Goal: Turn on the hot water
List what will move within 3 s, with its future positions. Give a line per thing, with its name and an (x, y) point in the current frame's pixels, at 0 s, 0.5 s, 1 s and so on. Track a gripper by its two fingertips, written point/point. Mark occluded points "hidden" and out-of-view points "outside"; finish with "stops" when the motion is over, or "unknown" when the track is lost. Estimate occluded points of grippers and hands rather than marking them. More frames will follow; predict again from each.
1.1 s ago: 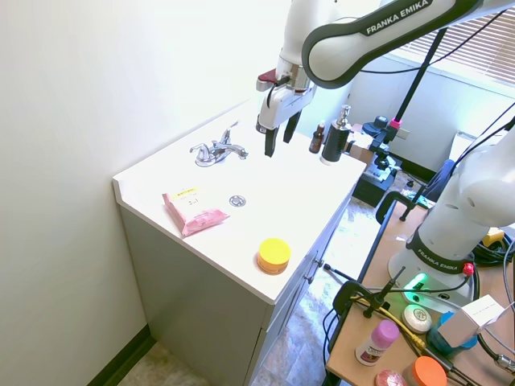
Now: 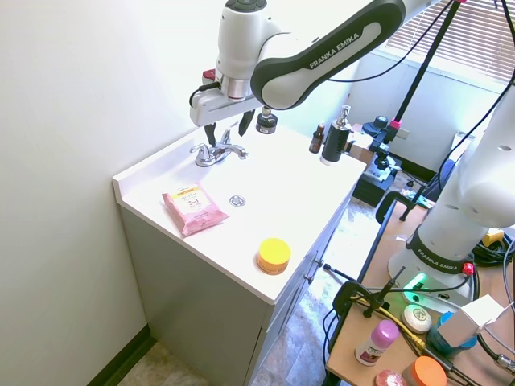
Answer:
robot gripper: (213, 146)/(241, 135) (206, 145)/(235, 134) (190, 141)/(219, 132) (188, 148)/(216, 139) (196, 153)/(223, 143) (208, 156)/(234, 144) (220, 158)/(246, 147)

